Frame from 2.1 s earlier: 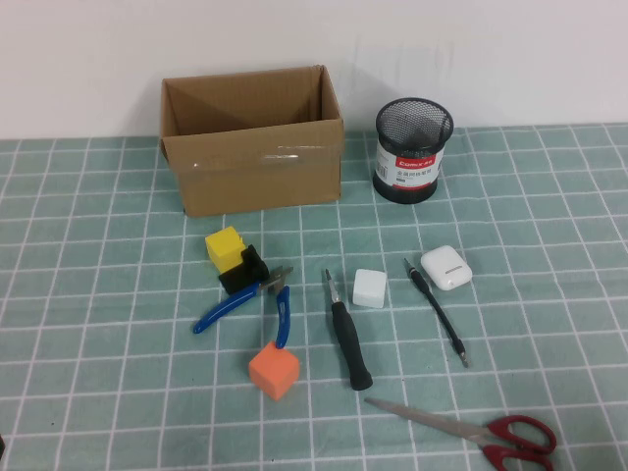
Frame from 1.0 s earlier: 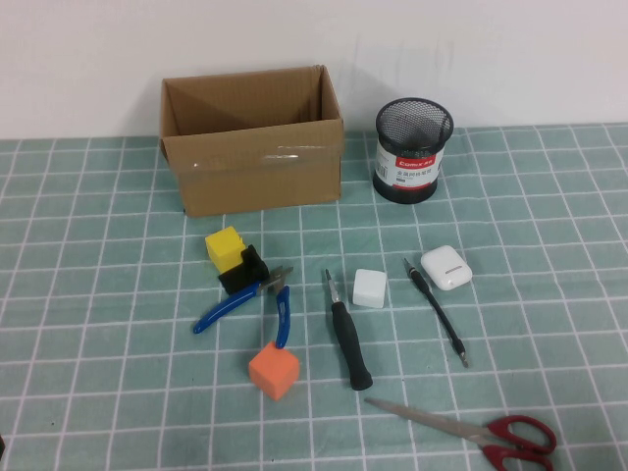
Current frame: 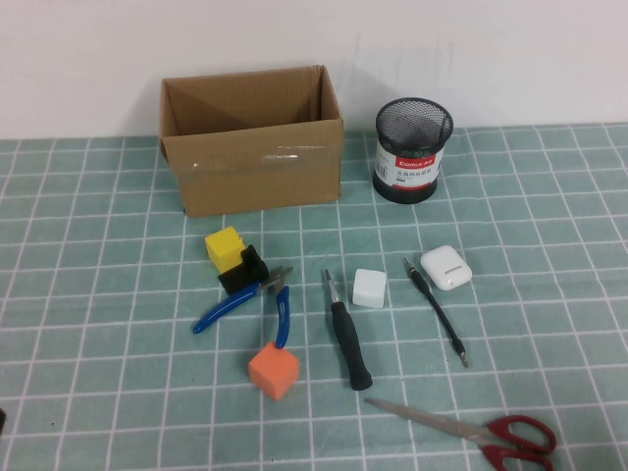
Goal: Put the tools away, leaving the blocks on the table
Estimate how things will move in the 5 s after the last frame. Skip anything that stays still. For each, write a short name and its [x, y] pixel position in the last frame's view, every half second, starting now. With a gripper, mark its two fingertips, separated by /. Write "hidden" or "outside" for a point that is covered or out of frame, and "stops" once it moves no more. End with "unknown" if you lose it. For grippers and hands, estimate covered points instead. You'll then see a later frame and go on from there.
blue-handled pliers: [252, 303] [252, 303] [252, 303] [252, 303] [253, 303] [254, 304] [256, 305] [253, 297] [229, 237] [205, 118] [227, 70]
robot's left gripper: outside outside [105, 329]/[105, 329] [240, 321]/[240, 321] [227, 287]/[241, 296] [218, 306]/[233, 318] [221, 305]/[234, 318] [229, 312]/[233, 316] [188, 229]/[193, 235] [166, 104]/[169, 112] [206, 37]/[209, 44]

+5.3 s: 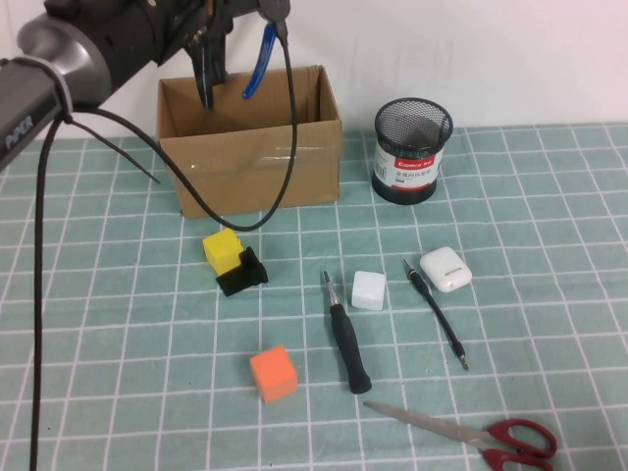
blue-handled pliers: [239, 41] [244, 73] [245, 93] [244, 98] hidden hidden hidden hidden hidden hidden hidden
robot's left gripper: outside/[221, 6] [226, 38]/[227, 45] [215, 70]/[217, 77] [219, 69]/[225, 88] [214, 54]/[225, 80] [208, 58]/[221, 89] [256, 46]/[271, 68] [291, 270]/[306, 288] [339, 326]/[381, 340] [348, 342]/[392, 349] [328, 332]/[370, 337]

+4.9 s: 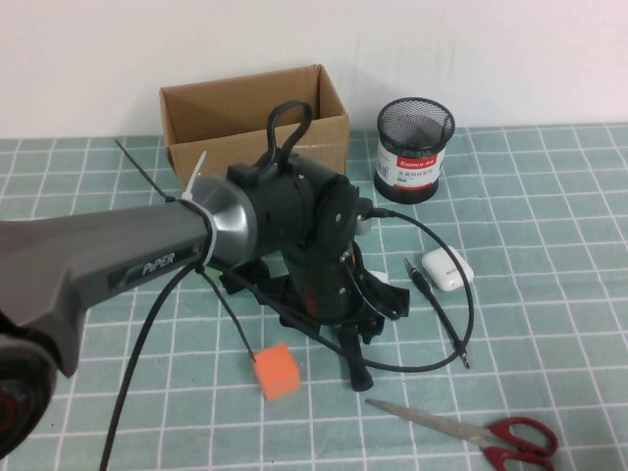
thick black screwdriver: [347, 336] [347, 320] [353, 290] [399, 192] [439, 104] [431, 69] [423, 84] [413, 102] [405, 121] [404, 130] [404, 130]
white cube: [372, 288] [380, 288] [386, 287] stops
robot's left gripper: [327, 331]/[369, 336] [335, 335]/[363, 339] [343, 282]/[360, 289] [409, 201]/[426, 213] [454, 99]/[470, 108] [434, 41]/[451, 48] [425, 68]/[440, 73] [419, 84]/[437, 91] [417, 76]/[448, 88] [383, 124]/[384, 125] [232, 221]/[232, 221]

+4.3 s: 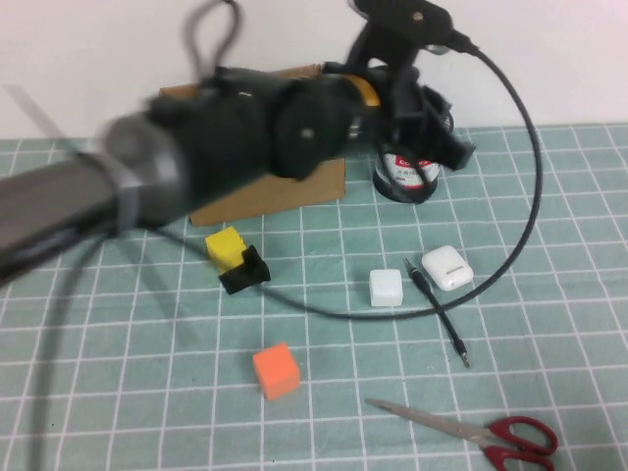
robot's left gripper: [435, 108]/[441, 112] [261, 173]/[261, 173] [221, 262]/[222, 262] [30, 274]/[31, 274] outside [5, 448]/[5, 449] stops
robot's right gripper: outside outside outside outside outside outside outside outside outside outside [496, 423]/[501, 416]

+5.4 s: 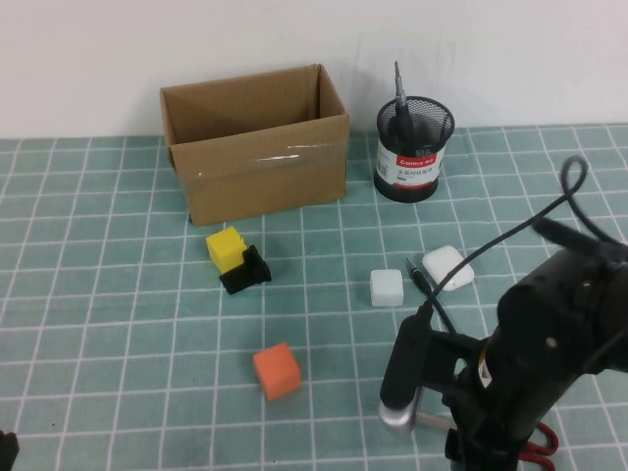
red-handled scissors: [476, 433] [476, 433] [476, 433] [476, 433] [476, 431] [478, 425] [458, 268] [318, 107] [270, 90] [259, 100] hidden
robot's right gripper: [470, 469]/[477, 436] [445, 431]/[452, 399] [455, 440]/[461, 408] [460, 429]/[467, 403] [454, 435]/[458, 420] [452, 411]/[454, 404] [471, 192]/[474, 184] [339, 54]/[342, 46] outside [265, 2]/outside outside

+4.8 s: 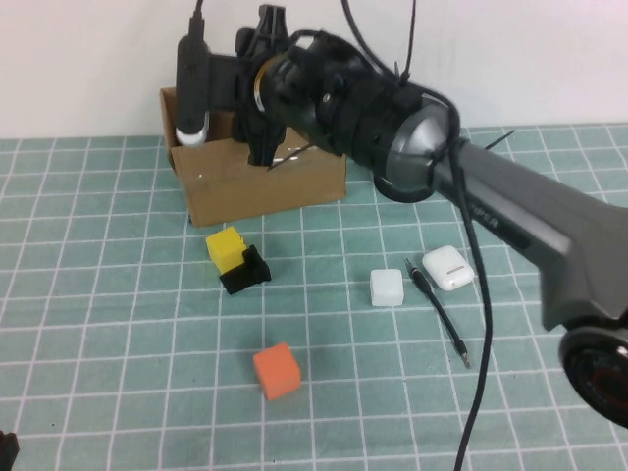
thin black screwdriver: [437, 312] [437, 312] [437, 312] [437, 312] [437, 312] [437, 312] [438, 320] [439, 254] [420, 126] [407, 85] [407, 109]
robot's right gripper: outside [412, 39]/[428, 22] [447, 226]/[471, 219] [423, 249]/[449, 241] [421, 254]/[446, 246] [417, 247]/[439, 238] [437, 266]/[437, 266] [461, 170]/[461, 170] outside outside [443, 8]/[475, 2]

